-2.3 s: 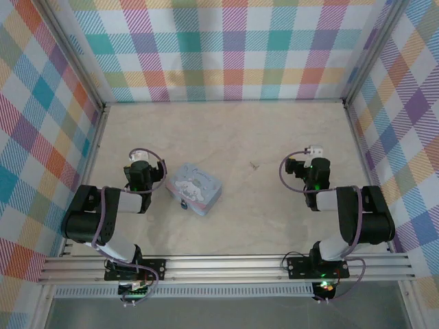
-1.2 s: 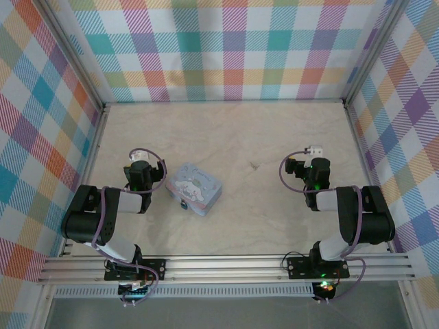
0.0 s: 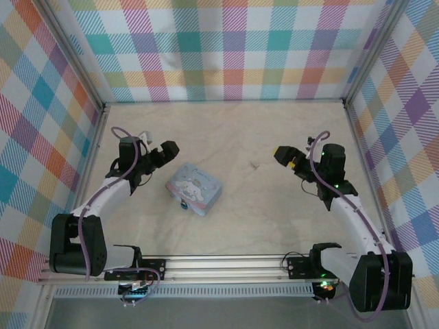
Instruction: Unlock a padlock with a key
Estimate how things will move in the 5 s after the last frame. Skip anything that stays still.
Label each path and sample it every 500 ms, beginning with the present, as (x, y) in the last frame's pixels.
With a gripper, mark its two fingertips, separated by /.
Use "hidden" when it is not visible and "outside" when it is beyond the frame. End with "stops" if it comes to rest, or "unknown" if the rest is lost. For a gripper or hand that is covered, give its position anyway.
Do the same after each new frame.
light blue tin box: (194, 189) (199, 192) (208, 198) (218, 204) (218, 204) (214, 198) (215, 187) (217, 177) stops
small teal padlock: (184, 204) (189, 208) (197, 213) (205, 218) (206, 219) (206, 214) (213, 204) (219, 194) (218, 191) stops
robot's left gripper: (160, 155)/(176, 147) (172, 172)/(186, 164) (190, 181)/(204, 177) (198, 185)/(211, 181) (196, 185)/(210, 181) (195, 184)/(208, 180) (191, 182)/(202, 179) (196, 173)/(206, 170) (194, 168)/(211, 163) (179, 162)/(198, 154) (179, 164)/(195, 155)
robot's right gripper: (275, 151)/(288, 160) (251, 179)/(265, 188) (235, 188)/(248, 196) (231, 187)/(245, 195) (237, 198)/(251, 207) (228, 198)/(240, 206) (226, 175)/(237, 180) (228, 164)/(240, 168) (228, 164)/(241, 167) (229, 157)/(248, 162) (251, 149)/(269, 153)

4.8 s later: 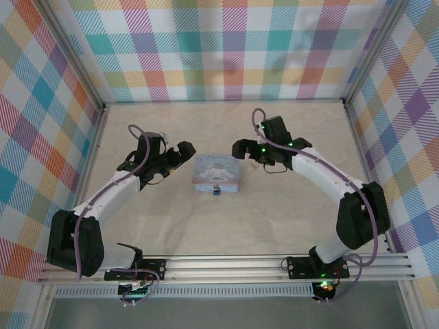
small silver keys on a ring: (254, 166) (254, 166) (254, 166) (254, 166) (254, 166) (255, 166) (255, 166) (258, 155) (255, 141) (245, 145) (241, 145)
robot's left gripper: (176, 161)/(193, 151) (185, 167)/(202, 161) (194, 166)/(212, 165) (195, 167)/(213, 166) (195, 169)/(213, 167) (195, 170)/(213, 168) (194, 171)/(212, 169) (195, 169)/(213, 166) (208, 154)/(223, 152) (226, 138)/(234, 140) (237, 144)/(243, 148)
robot's right gripper: (237, 152)/(258, 156) (254, 152)/(269, 154) (254, 160)/(264, 160) (254, 165)/(263, 165) (253, 167)/(261, 168) (254, 166)/(258, 166) (257, 167)/(257, 167) (262, 153)/(262, 153) (258, 137)/(259, 137) (248, 138)/(248, 138) (243, 140)/(243, 140)

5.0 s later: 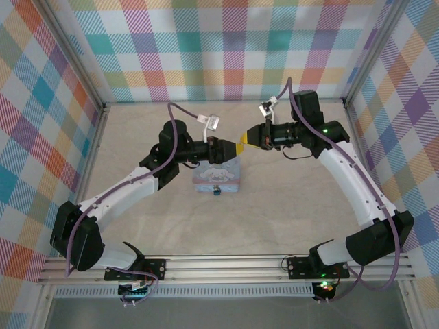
robot's left gripper: (237, 144)/(243, 148) (241, 145)/(244, 147) (239, 148)/(240, 149) (239, 150)/(239, 150) (236, 147)/(241, 151) (242, 147)/(245, 149) (239, 148)/(240, 149) (236, 146)/(242, 152) (241, 149)/(244, 151) (241, 151)/(241, 151) (240, 152)/(240, 152)

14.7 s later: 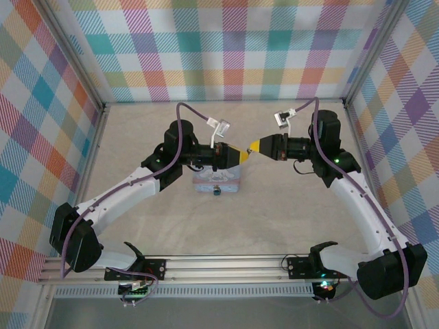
small silver keys on a ring: (249, 151) (249, 152) (249, 153) (249, 154) (250, 155) (250, 155) (251, 156) (247, 166) (245, 171) (246, 173) (248, 169)
robot's left gripper: (247, 155)/(247, 155) (247, 155)/(247, 155) (246, 155)/(247, 156) (246, 156)/(246, 156) (246, 157)/(246, 157) (246, 157)/(246, 157) (247, 156)/(247, 156) (241, 169)/(241, 169) (241, 171)/(241, 171) (240, 171)/(241, 171) (229, 157)/(234, 159)
robot's right gripper: (251, 146)/(251, 146) (251, 147)/(252, 147) (252, 147)/(252, 147) (252, 148)/(252, 148) (253, 149)/(253, 149) (253, 150)/(254, 150) (257, 150)/(262, 150) (250, 158)/(255, 156) (244, 166)/(246, 165) (246, 169)/(246, 168) (250, 165)/(251, 165)

